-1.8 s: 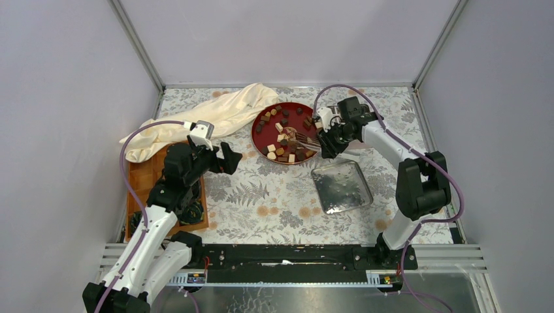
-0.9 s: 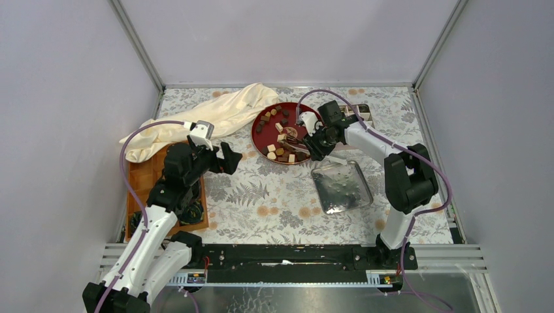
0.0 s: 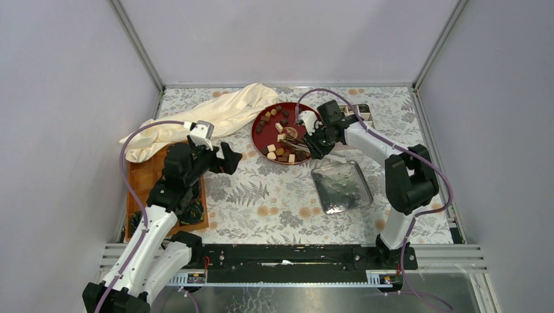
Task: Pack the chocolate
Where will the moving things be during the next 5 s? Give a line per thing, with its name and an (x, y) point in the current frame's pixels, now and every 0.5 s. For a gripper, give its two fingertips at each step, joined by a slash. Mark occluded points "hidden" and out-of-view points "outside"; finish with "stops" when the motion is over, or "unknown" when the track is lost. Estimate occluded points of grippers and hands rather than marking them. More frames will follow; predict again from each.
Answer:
metal tongs: (313, 151) (327, 139) (341, 127) (354, 129) (368, 131) (377, 133) (376, 134) (375, 133) (364, 129) (328, 142) (312, 147)
dark chocolate piece: (284, 141) (299, 124) (315, 107) (330, 110) (345, 112) (355, 115) (354, 116) (351, 118) (351, 118) hidden hidden
robot's right gripper: (313, 157)/(317, 152) (314, 149)/(318, 144) (337, 134)/(343, 130) (358, 130)/(365, 127) (371, 132)/(379, 130) (371, 140)/(377, 138) (369, 140)/(379, 137) (369, 140)/(379, 136) (363, 134)/(371, 131) (321, 147)/(326, 142) (313, 151)/(318, 146)

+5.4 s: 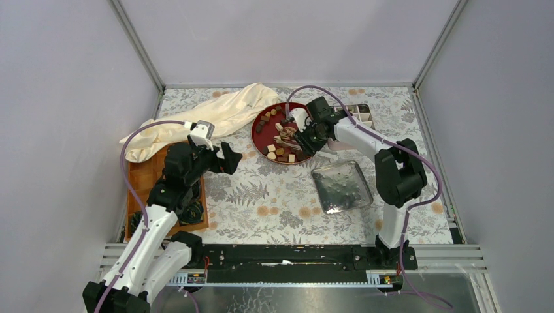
metal tongs: (307, 148) (307, 145) (311, 143) (344, 136) (378, 129) (387, 130) (388, 134) (389, 135) (388, 134) (386, 129) (355, 134)
white chocolate piece: (278, 138) (276, 136) (280, 134) (318, 121) (356, 108) (365, 109) (366, 114) (366, 117) (366, 118) (366, 118) hidden
robot's right gripper: (305, 155)/(311, 148) (307, 153)/(311, 148) (311, 150)/(315, 145) (332, 139)/(337, 135) (379, 131)/(386, 129) (383, 135)/(389, 133) (384, 140)/(391, 137) (385, 141)/(391, 139) (383, 142)/(392, 139) (382, 135)/(390, 132) (360, 132)/(366, 129)

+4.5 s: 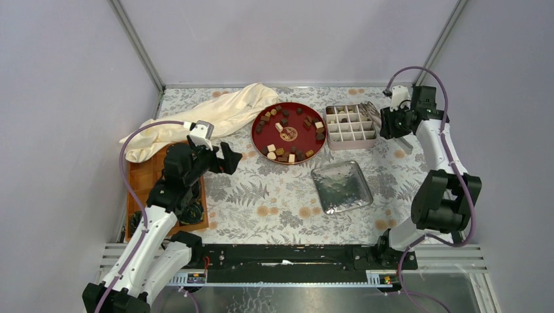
metal tongs: (386, 128) (353, 134) (325, 144) (326, 150) (326, 154) (324, 152) (326, 150) (344, 140) (360, 131) (361, 135) (362, 138)
dark chocolate piece: (293, 150) (293, 150) (293, 150) (293, 150) (293, 149) (292, 146) (295, 142) (313, 126) (330, 112) (332, 119) (333, 124)
robot's right gripper: (381, 134)/(389, 131) (358, 133)/(364, 130) (326, 152)/(330, 147) (326, 159)/(331, 153) (324, 162)/(329, 155) (322, 159)/(326, 154) (321, 158)/(325, 154) (333, 148)/(338, 144) (357, 138)/(363, 135) (360, 143)/(365, 139) (360, 145)/(365, 141)

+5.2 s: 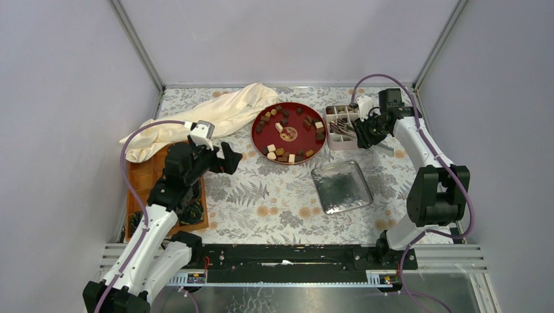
metal tongs: (362, 138) (362, 138) (356, 140) (346, 144) (335, 149) (333, 151) (332, 154) (332, 149) (340, 137) (359, 131) (369, 136)
dark chocolate piece: (299, 152) (299, 152) (299, 152) (299, 152) (299, 152) (299, 151) (299, 149) (300, 141) (311, 122) (332, 112) (343, 119)
robot's right gripper: (359, 146)/(366, 141) (358, 146)/(366, 141) (352, 139)/(359, 134) (338, 147)/(343, 141) (333, 158)/(337, 152) (333, 162)/(337, 155) (331, 163)/(334, 158) (330, 158)/(333, 154) (336, 142)/(341, 139) (357, 137)/(362, 135) (364, 145)/(369, 142)

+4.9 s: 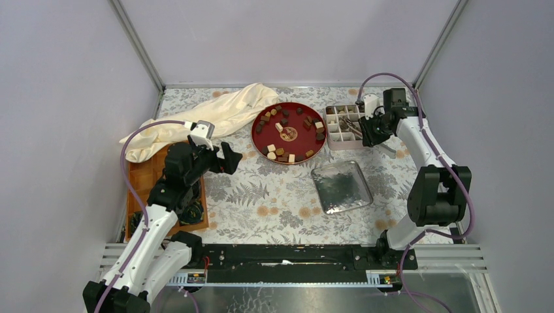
metal tongs: (369, 136) (368, 137) (369, 137) (370, 135) (356, 133) (324, 141) (316, 130) (313, 122) (313, 123) stops
robot's right gripper: (364, 144)/(369, 141) (363, 146)/(369, 143) (366, 146)/(372, 143) (368, 142)/(374, 139) (352, 139)/(357, 135) (323, 150)/(327, 146) (313, 135)/(317, 131) (310, 130)/(315, 126) (311, 130)/(315, 126) (313, 132)/(317, 128) (314, 134)/(319, 130)

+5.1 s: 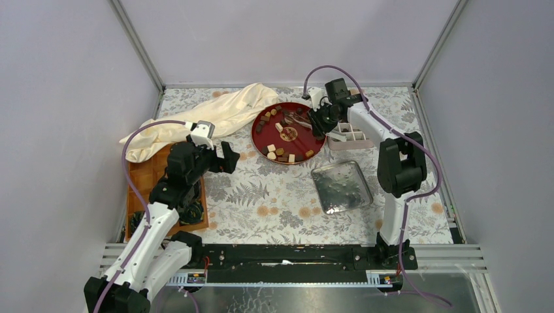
metal tongs: (315, 126) (314, 130) (313, 131) (310, 132) (310, 132) (316, 127) (341, 131) (367, 136) (384, 141) (384, 147) (381, 146)
dark chocolate piece: (284, 122) (284, 122) (284, 122) (284, 121) (285, 118) (290, 113) (316, 113) (342, 112) (359, 116) (360, 126) (358, 127)
robot's right gripper: (314, 134)/(319, 130) (314, 137)/(320, 132) (312, 137)/(318, 132) (308, 141)/(314, 135) (309, 140)/(314, 136) (312, 131)/(317, 126) (333, 124)/(339, 120) (361, 138)/(367, 134) (377, 151)/(384, 149) stops

